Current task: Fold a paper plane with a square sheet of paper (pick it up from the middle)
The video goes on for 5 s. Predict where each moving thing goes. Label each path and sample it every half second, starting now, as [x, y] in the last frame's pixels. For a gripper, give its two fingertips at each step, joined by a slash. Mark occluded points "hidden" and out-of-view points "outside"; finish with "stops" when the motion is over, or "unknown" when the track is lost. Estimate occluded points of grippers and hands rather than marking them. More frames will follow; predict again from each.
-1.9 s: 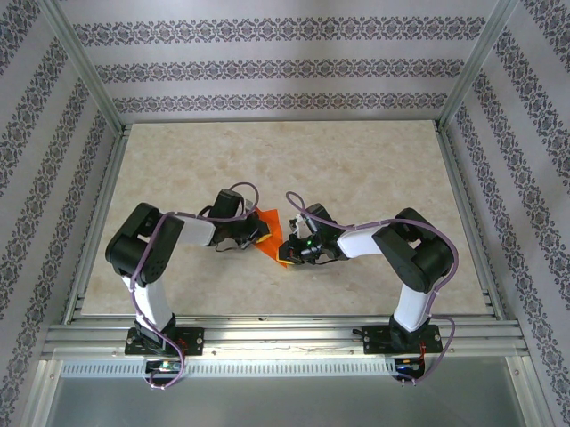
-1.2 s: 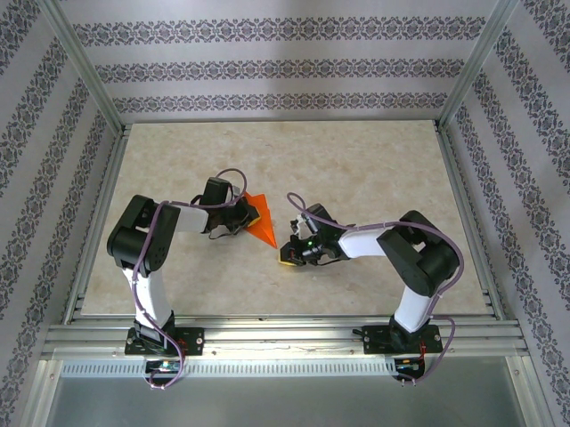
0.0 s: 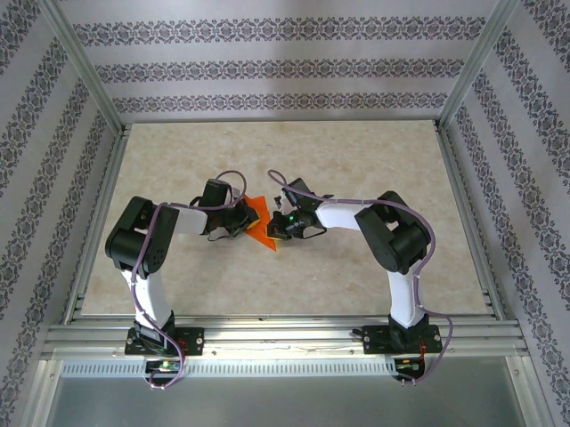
orange folded paper: [259, 220] [258, 220] [256, 222] [257, 227] [261, 231] stops
robot's left gripper: [258, 219]/[258, 219] [253, 212]/[253, 212] [243, 202]/[243, 202] [237, 192]/[237, 191] [260, 222]/[261, 222] stops
robot's right gripper: [269, 237]/[269, 237] [269, 237]/[269, 237] [270, 238]/[270, 238] [274, 245]/[274, 245] [277, 248]/[277, 248] [268, 241]/[268, 241] [270, 246]/[270, 246] [285, 261]/[285, 261] [286, 258]/[286, 258] stops

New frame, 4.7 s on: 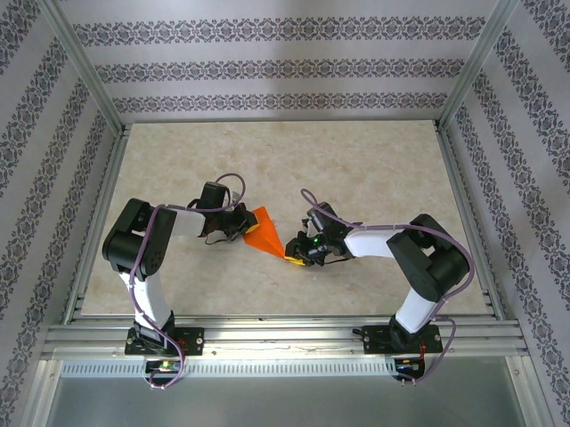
orange folded paper: [264, 233] [264, 233] [264, 233] [263, 233] [261, 232] [279, 218] [297, 204] [317, 188] [332, 185] [320, 206] [309, 225]
robot's left gripper: [257, 224]/[258, 224] [257, 224]/[257, 224] [257, 224]/[257, 224] [257, 224]/[257, 224] [253, 224]/[256, 220] [250, 206]/[254, 203] [236, 187]/[253, 184] [209, 195]/[239, 195] [206, 200]/[236, 198] [195, 199]/[225, 194] [185, 201]/[216, 194]
robot's right gripper: [285, 256]/[290, 259] [285, 257]/[288, 258] [284, 256]/[288, 258] [278, 246]/[281, 248] [280, 245]/[280, 245] [283, 244]/[283, 244] [303, 230]/[303, 230] [338, 214]/[338, 214] [346, 214]/[347, 214] [339, 227]/[339, 227] [313, 253]/[315, 251]

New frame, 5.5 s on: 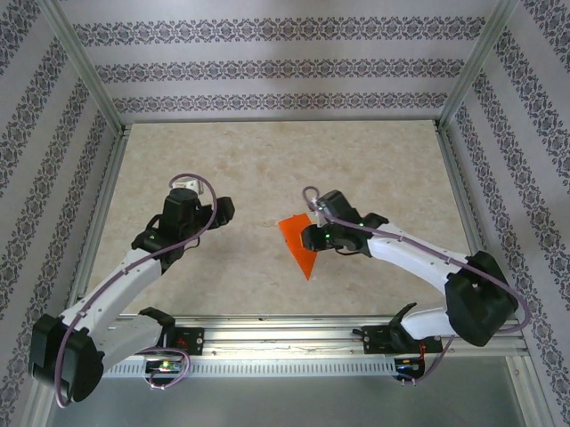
robot's left gripper: [202, 208]/[228, 203] [230, 215]/[246, 210] [242, 217]/[253, 212] [266, 216]/[272, 212] [289, 221]/[292, 219] [284, 235]/[286, 235] [284, 235]/[285, 234] [285, 235]/[286, 234] [285, 234]/[286, 234] [282, 218]/[291, 218] [291, 249]/[303, 258]
robot's right gripper: [303, 240]/[310, 239] [296, 249]/[298, 250] [288, 256]/[289, 257] [286, 253]/[287, 253] [312, 239]/[314, 241] [315, 241]/[319, 245] [310, 242]/[315, 247] [300, 231]/[305, 235] [300, 229]/[302, 231] [306, 231]/[307, 231] [311, 226]/[311, 226]

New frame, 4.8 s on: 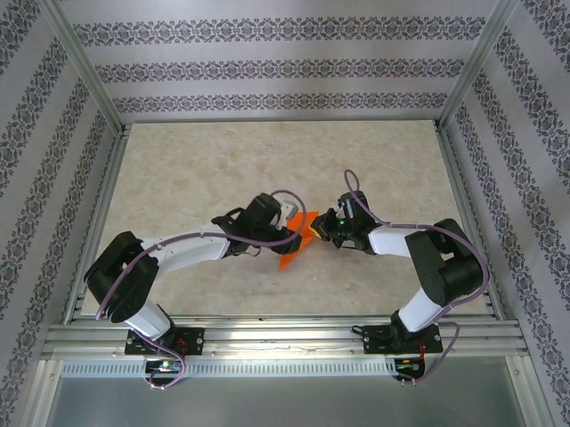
robot's left gripper: [287, 236]/[299, 241] [291, 250]/[304, 262] [288, 245]/[297, 254] [288, 247]/[292, 251] [288, 246]/[293, 251] [288, 244]/[294, 250] [288, 244]/[292, 248] [290, 246]/[291, 246] [289, 251]/[290, 252] [294, 249]/[295, 249] [302, 247]/[303, 247]
robot's right gripper: [310, 226]/[310, 227] [311, 224]/[311, 224] [310, 222]/[310, 223] [310, 222]/[310, 223] [310, 222]/[310, 223] [310, 222]/[310, 223] [310, 223]/[310, 223] [316, 218]/[319, 223] [336, 212]/[343, 219] [332, 218]/[339, 225] [318, 227]/[322, 230]

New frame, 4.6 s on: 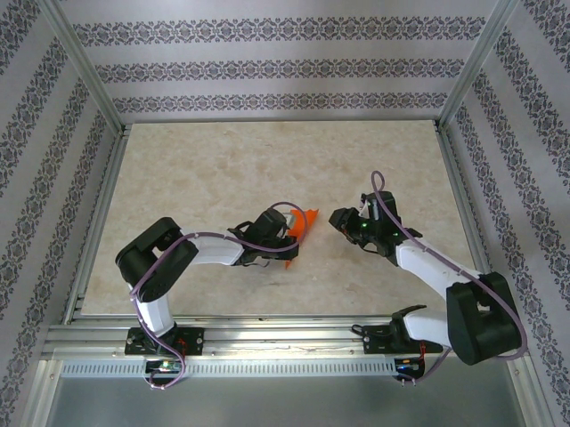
robot's right gripper: [330, 219]/[336, 225] [315, 229]/[318, 231] [310, 228]/[311, 228] [305, 225]/[305, 225] [304, 226]/[304, 227] [302, 225]/[302, 226] [302, 226]/[303, 227] stops

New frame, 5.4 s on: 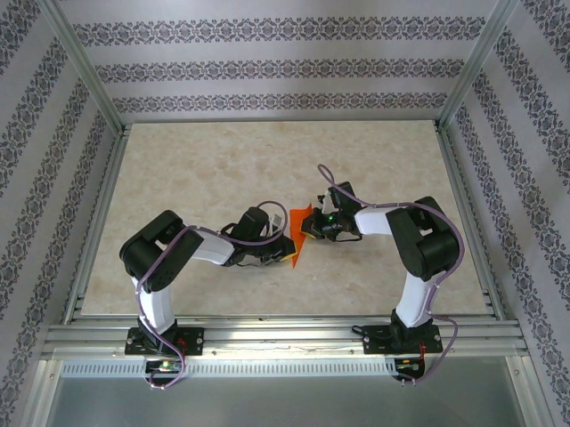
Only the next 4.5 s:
robot's left gripper: [295, 253]/[297, 252] [292, 258]/[294, 257] [292, 260]/[293, 260] [293, 251]/[294, 251] [306, 248]/[306, 248] [302, 257]/[303, 257] [301, 259]/[302, 259] [297, 266]/[297, 266] [296, 258]/[297, 258] [305, 245]/[306, 245]

